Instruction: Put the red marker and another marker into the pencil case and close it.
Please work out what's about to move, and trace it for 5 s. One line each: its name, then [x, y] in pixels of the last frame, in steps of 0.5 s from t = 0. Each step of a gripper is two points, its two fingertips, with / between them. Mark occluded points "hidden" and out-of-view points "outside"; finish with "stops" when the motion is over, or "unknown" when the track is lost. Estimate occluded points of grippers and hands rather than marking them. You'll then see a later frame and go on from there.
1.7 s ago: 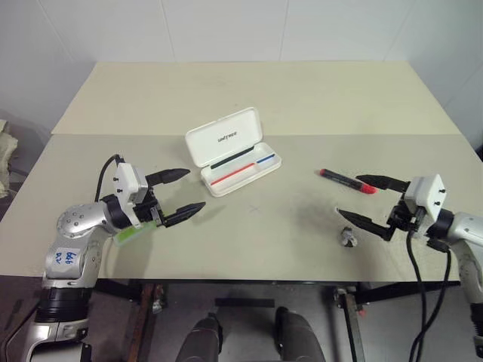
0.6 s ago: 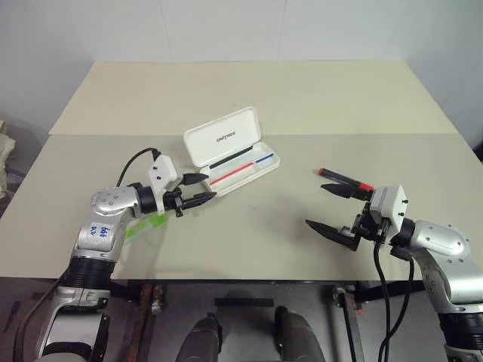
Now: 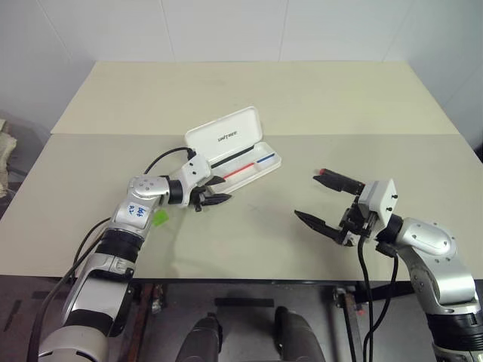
white pencil case: [233, 152] [237, 151] [245, 157] [255, 177] [260, 186] [260, 189] [257, 191] [252, 190] [248, 190] stops
red and black marker: [347, 181] [347, 181] [347, 181] [347, 181] [347, 181] [347, 181] [345, 180] [340, 178] [331, 179] [314, 189] [297, 198]
green highlighter: [140, 228] [140, 228] [140, 228] [140, 230] [140, 231] [140, 231] [140, 232] [136, 234] [131, 236] stops
small gray and white eraser: [348, 237] [348, 237] [348, 237] [348, 237] [348, 237] [348, 237] [347, 236] [342, 234] [339, 232] stops
left gripper: [226, 180]/[232, 195] [227, 184]/[231, 193] [229, 192]/[231, 198] [231, 211]/[233, 217] [235, 219]/[235, 230] [237, 221]/[237, 236] [234, 216]/[234, 230] [220, 197]/[220, 213] [199, 188]/[201, 205] [195, 194]/[198, 210] [192, 199]/[195, 215]
right gripper: [312, 177]/[294, 210] [314, 171]/[294, 204] [317, 167]/[297, 201] [319, 169]/[299, 204] [318, 170]/[298, 205] [317, 170]/[299, 204] [330, 168]/[313, 199] [346, 169]/[332, 190] [338, 180]/[330, 190] [323, 188]/[317, 199] [307, 196]/[305, 207]

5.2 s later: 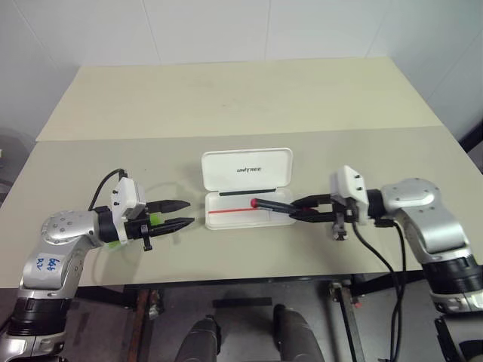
red and black marker: [281, 207] [253, 195] [248, 201] [247, 198] [245, 198] [245, 198] [245, 198] [245, 198] [245, 198] [245, 198] [250, 197]
green highlighter: [133, 234] [133, 234] [133, 234] [132, 234] [131, 235] [131, 235] [130, 235] [136, 232] [155, 219] [202, 206] [234, 202]
left gripper: [190, 204]/[195, 219] [185, 204]/[191, 219] [183, 202]/[190, 217] [177, 204]/[184, 219] [142, 216]/[150, 229] [134, 219]/[141, 230] [134, 222]/[140, 234] [140, 223]/[146, 235] [161, 209]/[167, 224] [208, 196]/[212, 212] [240, 193]/[245, 208]
right gripper: [291, 203]/[289, 216] [262, 191]/[260, 201] [254, 190]/[252, 204] [244, 177]/[245, 214] [267, 183]/[270, 224] [277, 179]/[278, 220] [278, 180]/[279, 220] [278, 180]/[278, 221] [277, 180]/[277, 220] [279, 183]/[277, 224] [298, 191]/[292, 230]

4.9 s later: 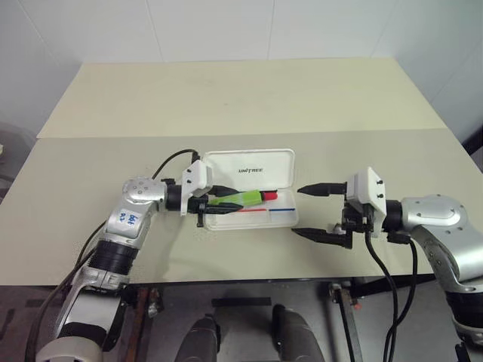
white pencil case: [251, 189] [251, 189] [251, 189] [251, 189] [251, 189] [248, 188] [248, 188] [248, 188] [243, 188] stops
green highlighter: [233, 201] [238, 209] [238, 215] [237, 218] [236, 219] [234, 216] [234, 216] [234, 216] [230, 217] stops
small gray and white eraser: [340, 233] [340, 233] [340, 233] [340, 233] [340, 233] [337, 230] [336, 228] [328, 215] [297, 209] [273, 212] [274, 214]
left gripper: [239, 192]/[244, 207] [245, 200]/[248, 215] [246, 205]/[248, 223] [252, 200]/[253, 228] [235, 200]/[237, 237] [221, 197]/[223, 234] [219, 194]/[220, 232] [217, 192]/[218, 231] [213, 194]/[216, 233] [209, 194]/[213, 233] [208, 194]/[213, 233]
right gripper: [297, 191]/[291, 229] [301, 193]/[294, 231] [302, 192]/[294, 231] [303, 189]/[293, 227] [348, 215]/[325, 240] [349, 223]/[320, 237] [339, 218]/[324, 224] [323, 206]/[317, 210] [288, 203]/[285, 210] [264, 202]/[265, 217] [261, 190]/[262, 218]

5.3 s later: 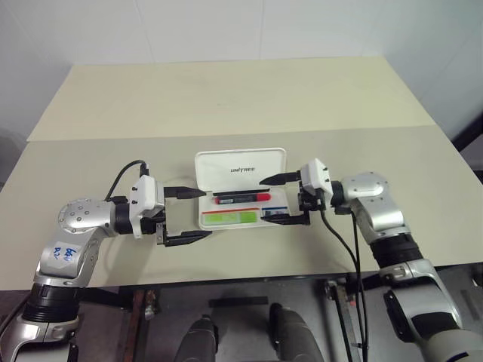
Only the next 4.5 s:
white pencil case: [241, 189] [242, 189] [241, 189] [243, 191] [248, 195] [251, 203] [250, 207] stops
left gripper: [207, 193]/[212, 232] [191, 194]/[195, 215] [171, 191]/[173, 196] [177, 180]/[178, 182] [200, 166]/[201, 169] [224, 173]/[226, 176] [238, 203]/[238, 206] [252, 215]/[253, 218] [245, 192]/[246, 195] [202, 174]/[213, 195]
right gripper: [259, 183]/[260, 218] [307, 177]/[303, 213] [327, 172]/[319, 209] [325, 172]/[316, 208] [322, 172]/[312, 208] [318, 172]/[308, 209] [317, 173]/[304, 209] [311, 178]/[296, 213] [304, 175]/[290, 211] [309, 176]/[294, 211]

